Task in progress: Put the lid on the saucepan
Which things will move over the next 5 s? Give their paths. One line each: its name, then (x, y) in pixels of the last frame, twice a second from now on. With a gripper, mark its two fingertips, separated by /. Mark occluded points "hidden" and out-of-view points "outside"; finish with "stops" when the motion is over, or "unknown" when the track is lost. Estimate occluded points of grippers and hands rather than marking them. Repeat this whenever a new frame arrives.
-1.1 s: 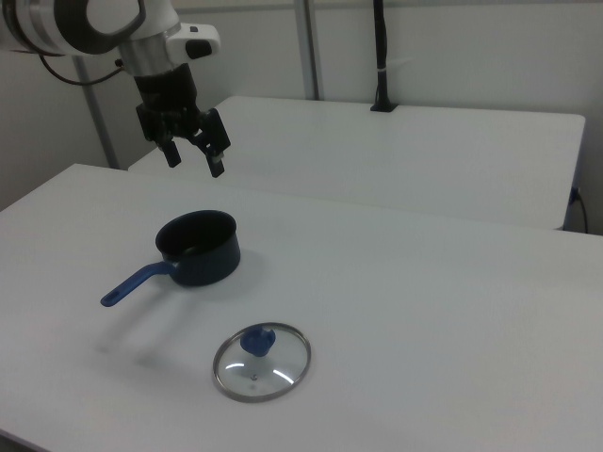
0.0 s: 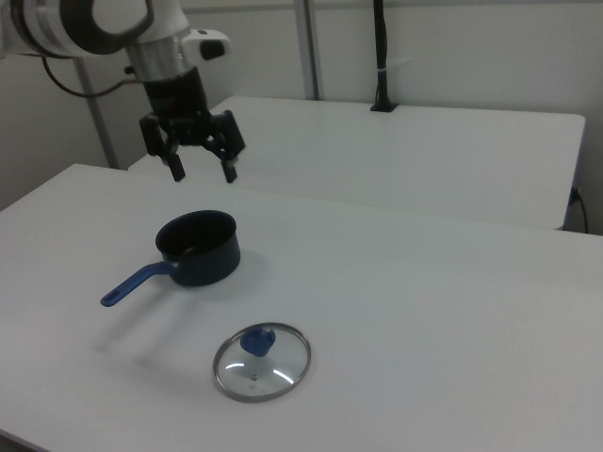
glass lid with blue knob: (261, 359) (261, 359) (261, 359) (261, 356) (260, 351) (251, 328) (225, 272) (204, 227) (200, 228) (197, 229) (195, 230)
gripper: (230, 180)/(183, 178) (281, 261)/(230, 260) (277, 335)/(231, 322) (284, 349)/(242, 334) (275, 353)/(243, 340) (268, 312)/(241, 300) (237, 215)/(219, 201) (205, 225)/(195, 211) (201, 223)/(193, 209) (195, 227)/(190, 211) (194, 226)/(187, 205)

